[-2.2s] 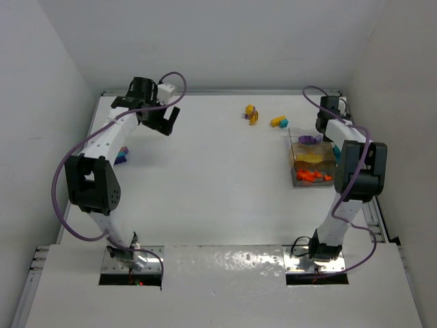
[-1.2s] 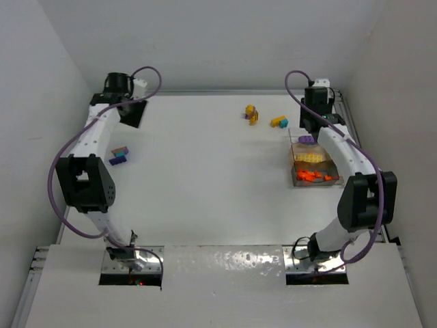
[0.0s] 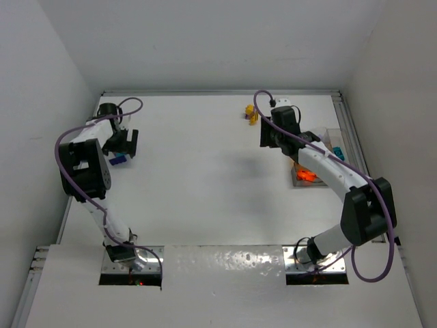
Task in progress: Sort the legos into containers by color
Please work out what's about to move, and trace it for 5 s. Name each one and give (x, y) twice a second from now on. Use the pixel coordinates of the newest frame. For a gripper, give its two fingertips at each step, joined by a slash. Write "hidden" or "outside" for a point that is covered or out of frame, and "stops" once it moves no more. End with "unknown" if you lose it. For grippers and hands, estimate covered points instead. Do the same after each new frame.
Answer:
light purple lego with brown top: hidden hidden hidden (128, 148) (155, 147) (188, 154) (198, 159) (199, 159) (201, 159) (212, 159) (235, 152)
teal lego brick: (120, 154) (120, 154) hidden hidden hidden hidden (195, 161) (195, 161) (195, 162) (194, 169) (195, 169)
dark purple flat lego: (118, 161) (118, 161) (118, 161) (121, 158) (130, 154) hidden hidden hidden hidden hidden hidden
robot's left gripper: (108, 155)/(130, 157) (106, 158)/(127, 159) (113, 159)/(123, 159) (120, 158)/(127, 158) (150, 147)/(155, 149) (188, 158)/(190, 163) (192, 159)/(194, 164) (192, 158)/(194, 163) (192, 159)/(193, 163) (191, 169)/(193, 173) (191, 168)/(193, 172)
robot's right gripper: (264, 138)/(275, 137) (264, 139)/(276, 138) (264, 139)/(276, 139) (264, 138)/(277, 138) (254, 141)/(266, 139) (213, 137)/(224, 140) (199, 152)/(210, 156) (197, 154)/(202, 157) (198, 155)/(201, 157) (212, 153)/(215, 156) (259, 134)/(264, 136)

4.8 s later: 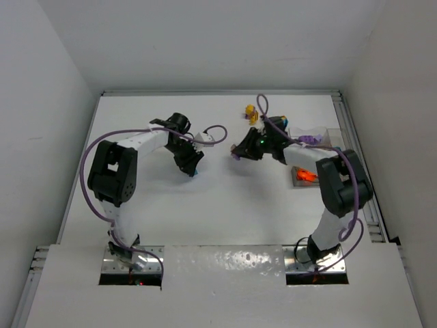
light purple lego with brown top: (235, 152) hidden hidden (311, 139) stops
teal lego brick: (194, 172) (197, 161) (197, 157) (197, 157) (201, 144) (206, 131) (208, 124) hidden hidden hidden hidden
dark purple flat lego: hidden hidden hidden hidden hidden (203, 136) (205, 128) (204, 128) (204, 126) (205, 125) hidden
robot's left gripper: (191, 169)/(193, 174) (193, 158)/(196, 162) (193, 155)/(196, 159) (193, 154)/(196, 159) (199, 140)/(203, 143) (205, 132)/(210, 131) (206, 125)/(211, 124) (204, 123)/(210, 122) (205, 120)/(210, 120) (207, 121)/(212, 121) (209, 121)/(214, 121)
robot's right gripper: (235, 151)/(239, 153) (317, 121)/(322, 125) (318, 132)/(320, 138) (313, 129)/(317, 140) (282, 117)/(294, 125) (212, 138)/(227, 141) (203, 134)/(216, 138) (200, 131)/(212, 136) (197, 127)/(208, 131) (199, 128)/(208, 132) (199, 124)/(207, 127)

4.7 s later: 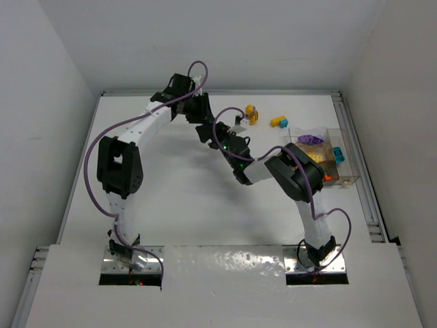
teal lego brick: hidden hidden hidden hidden (206, 127) (206, 128) (206, 124) (206, 124) (206, 127) (205, 134) (203, 141)
dark purple flat lego: (205, 126) hidden (215, 129) (222, 136) (229, 143) hidden (296, 133) (298, 131) (298, 132) hidden hidden
robot's left gripper: (208, 122)/(213, 121) (210, 121)/(215, 120) (209, 123)/(214, 122) (206, 128)/(211, 128) (200, 129)/(205, 129) (201, 129)/(206, 130) (201, 125)/(206, 126) (201, 125)/(206, 126) (201, 126)/(205, 127) (203, 126)/(207, 127) (200, 142)/(202, 146)
robot's right gripper: (199, 126)/(208, 130) (200, 123)/(207, 126) (204, 127)/(208, 129) (214, 143)/(218, 144) (241, 132)/(246, 134) (306, 130)/(309, 135) (296, 126)/(296, 132) (299, 125)/(299, 131) (298, 126)/(298, 136) (285, 106)/(291, 113) (223, 125)/(233, 128)

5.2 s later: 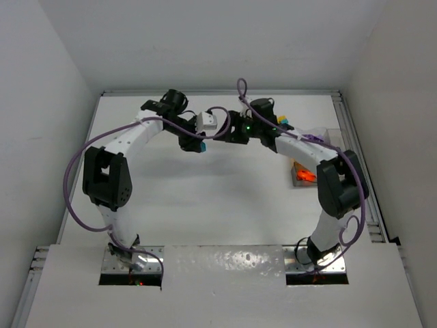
teal lego brick: (202, 147) (206, 148) (208, 147) (217, 147) (317, 142) (340, 156) (344, 165) (344, 169) hidden (345, 170) (345, 170)
robot's left gripper: (200, 145)/(201, 150) (206, 146)/(205, 152) (206, 144)/(206, 150) (202, 134)/(207, 153) (182, 126)/(197, 142) (165, 125)/(183, 140) (160, 124)/(180, 138) (159, 124)/(179, 138) (159, 123)/(179, 136) (154, 114)/(177, 124) (152, 115)/(175, 124)
robot's right gripper: (215, 137)/(224, 139) (203, 139)/(211, 142) (202, 141)/(208, 144) (212, 142)/(216, 144) (326, 132)/(332, 134) (352, 161)/(359, 163) (344, 163)/(350, 165) (341, 159)/(354, 165) (313, 130)/(313, 130) (261, 94)/(272, 96) (252, 118)/(262, 120)

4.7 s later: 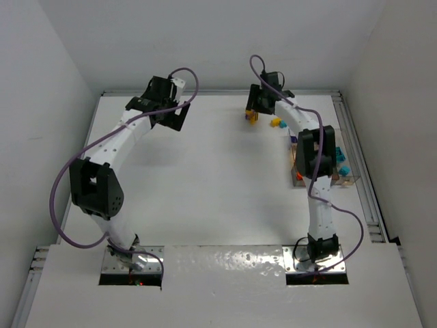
yellow lego with black stripes: (254, 118) (254, 118) (254, 118) (237, 133) (223, 146) (221, 144) (222, 145) (227, 145) (255, 137) (292, 118) hidden
purple lego brick: (251, 114) (250, 114) (250, 114) (232, 130) hidden hidden hidden hidden (230, 131) (242, 122) (244, 122)
small yellow lego brick: (249, 109) (248, 109) (248, 109) (232, 125) hidden hidden hidden hidden hidden hidden hidden
robot's left gripper: (153, 115)/(175, 124) (152, 115)/(174, 124) (154, 117)/(174, 127) (185, 120)/(199, 136) (207, 128)/(218, 145) (211, 135)/(216, 142) (213, 137)/(217, 142) (212, 137)/(216, 142) (204, 141)/(208, 145) (202, 143)/(206, 147) (200, 140)/(205, 144)
robot's right gripper: (250, 107)/(261, 110) (252, 120)/(261, 122) (253, 118)/(257, 119) (238, 135)/(242, 135) (221, 149)/(225, 149) (218, 145)/(222, 146) (219, 147)/(223, 147) (226, 148)/(229, 148) (241, 147)/(245, 148) (288, 123)/(292, 125) (309, 148)/(311, 152)

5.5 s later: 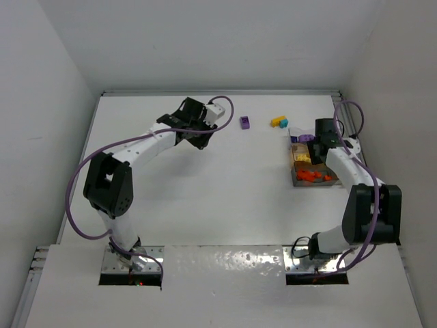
purple lego brick: (244, 122) (244, 122) hidden (244, 122) (244, 122) hidden hidden hidden hidden (294, 137) (294, 137)
small yellow lego brick: hidden hidden (217, 152) (209, 152) (203, 152) (203, 148) (204, 144) (205, 143) (206, 142) (218, 139) (245, 133)
robot's left gripper: (201, 139)/(205, 143) (206, 143)/(210, 147) (215, 158)/(216, 163) (205, 151)/(207, 157) (199, 152)/(201, 158) (198, 149)/(201, 155) (199, 144)/(202, 149) (200, 143)/(204, 148) (199, 142)/(203, 147) (204, 140)/(208, 145) (261, 134)/(265, 138)
robot's right gripper: (312, 148)/(314, 156) (304, 134)/(309, 144) (230, 130)/(238, 135) (237, 105)/(258, 108) (241, 126)/(259, 125) (246, 123)/(251, 123) (295, 110)/(299, 114) (301, 131)/(303, 136) (297, 127)/(301, 138) (297, 117)/(310, 133) (317, 97)/(339, 113)

